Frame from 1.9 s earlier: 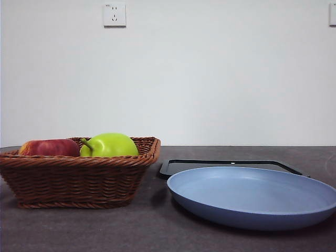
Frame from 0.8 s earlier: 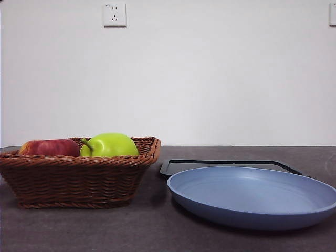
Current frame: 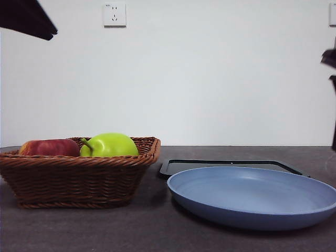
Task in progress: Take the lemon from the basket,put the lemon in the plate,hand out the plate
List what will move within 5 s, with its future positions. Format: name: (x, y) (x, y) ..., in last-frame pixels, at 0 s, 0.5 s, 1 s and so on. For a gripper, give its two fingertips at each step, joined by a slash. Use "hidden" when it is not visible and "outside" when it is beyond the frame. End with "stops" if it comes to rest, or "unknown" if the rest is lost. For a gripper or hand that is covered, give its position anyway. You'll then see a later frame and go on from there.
blue plate: (253, 198) (253, 198) (256, 193) (274, 148) (278, 148) (276, 147) (268, 139) (262, 132) (259, 141) (242, 146) (228, 155)
yellow lemon: hidden hidden hidden hidden hidden (118, 78) (204, 97) (254, 105) (258, 118) (241, 133) (228, 147)
left gripper: (51, 39)/(57, 33) (46, 48)/(69, 19) (42, 55)/(72, 23) (66, 114)/(101, 101) (84, 147)/(113, 146) (103, 79)/(137, 80) (187, 98)/(231, 99) (236, 106)/(293, 104) (201, 62)/(253, 49) outside outside
right gripper: (333, 151)/(335, 157) (303, 196)/(326, 206) (317, 184)/(322, 191) (332, 138)/(335, 144) outside outside outside (326, 128)/(332, 135) (323, 138)/(329, 144) (295, 145)/(300, 149) (268, 155)/(274, 158)

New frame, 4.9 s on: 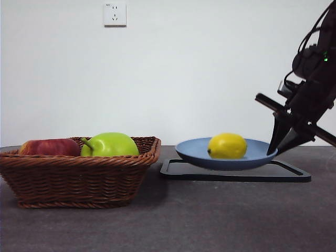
blue plate: (227, 154) (233, 161) stops
yellow lemon: (227, 146) (232, 153) stops
right gripper: (268, 155)/(272, 157) (268, 156)/(286, 164) (279, 80)/(297, 87) outside outside outside outside outside outside outside outside

